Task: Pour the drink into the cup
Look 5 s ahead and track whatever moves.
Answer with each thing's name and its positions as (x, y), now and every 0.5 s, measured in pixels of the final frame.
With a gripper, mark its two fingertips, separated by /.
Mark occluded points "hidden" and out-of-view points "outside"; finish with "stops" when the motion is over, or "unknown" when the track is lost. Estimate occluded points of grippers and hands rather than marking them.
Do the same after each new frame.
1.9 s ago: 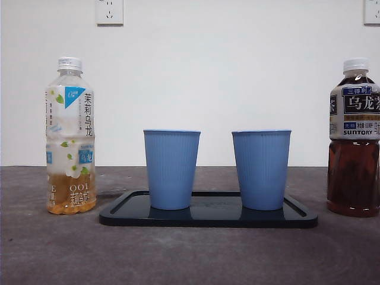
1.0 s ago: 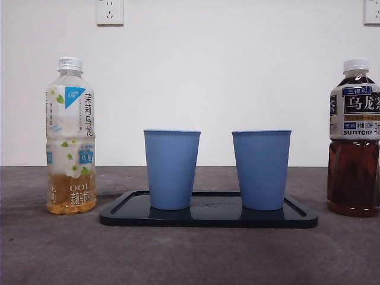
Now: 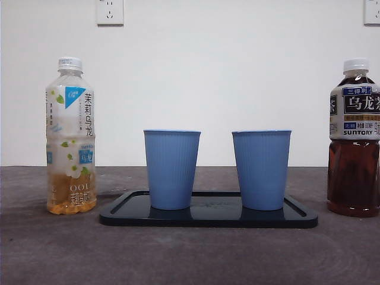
dark oolong tea bottle: (354, 138) (354, 138) (354, 138) (354, 138) (354, 138) (354, 138) (354, 138) (354, 138) (353, 138) (362, 134) (360, 103)
left gripper: outside (11, 11)/(50, 0) (11, 12)/(50, 0) (11, 12)/(50, 0) (12, 15)/(52, 0) (15, 24)/(56, 0) (15, 24)/(56, 0) (15, 24)/(56, 0) (15, 25)/(56, 0) (14, 27)/(56, 0) (14, 30)/(56, 0)
right gripper: outside outside outside outside (354, 71)/(379, 85) (331, 98)/(379, 107) (318, 117)/(373, 121) (326, 124)/(367, 125) (331, 123)/(363, 124) (338, 120)/(369, 116) (339, 103)/(364, 90)

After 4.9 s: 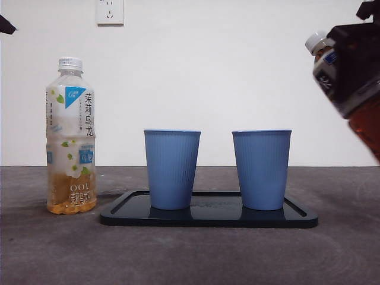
dark oolong tea bottle: (360, 103) (356, 101) (353, 100) (352, 94) (350, 88) (336, 92) (340, 90) (352, 126) (355, 137) stops
left gripper: (14, 31)/(56, 0) (10, 19)/(51, 0) (9, 17)/(49, 0) (9, 19)/(50, 0) (9, 19)/(50, 0) (9, 20)/(50, 0) (10, 22)/(51, 0) (15, 39)/(57, 0) (17, 46)/(59, 0) (16, 58)/(60, 14) (20, 92)/(66, 54)
right gripper: (340, 102)/(366, 89) (338, 110)/(355, 98) (342, 118)/(350, 105) (348, 116)/(352, 102) (351, 109)/(352, 97) (322, 107)/(333, 95) (315, 86)/(343, 81) (329, 111)/(360, 111) (324, 112)/(371, 116) (338, 55)/(378, 65) outside

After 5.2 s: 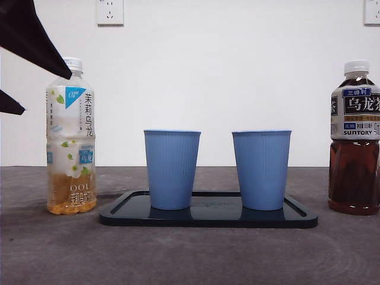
white-labelled jasmine tea bottle: (71, 137) (71, 137) (71, 137) (71, 137) (70, 138) (60, 130) (45, 111) (42, 105) (58, 107) (70, 105) (72, 99)
left gripper: (23, 112)/(71, 77) (28, 107)/(76, 83) (54, 118)/(97, 101) (62, 122)/(103, 109) (62, 123)/(97, 115) (56, 113)/(91, 110) (48, 94)/(82, 100) (51, 97)/(78, 110) (73, 106)/(91, 121) (89, 111)/(100, 126) (95, 112)/(100, 123)

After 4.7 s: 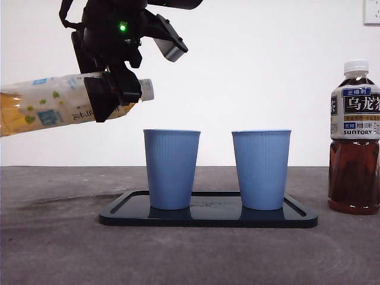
white-labelled jasmine tea bottle: (72, 100) (72, 98) (75, 101) (78, 103) (82, 92) (80, 72) (70, 48) (70, 83) (76, 119) (79, 128) (81, 135)
left gripper: (92, 109)/(101, 122) (98, 114)/(99, 123) (103, 119)/(100, 130) (106, 122)/(102, 133) (111, 108)/(111, 119) (104, 75)/(117, 86) (79, 43)/(108, 50) (69, 71)/(103, 73) (71, 104)/(104, 103) (73, 113)/(105, 110) (75, 120)/(106, 117)

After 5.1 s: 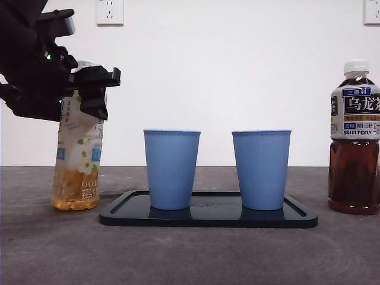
left gripper: (75, 121)/(106, 118) (68, 122)/(109, 118) (44, 111)/(105, 106) (18, 58)/(82, 39) outside outside outside outside outside outside outside

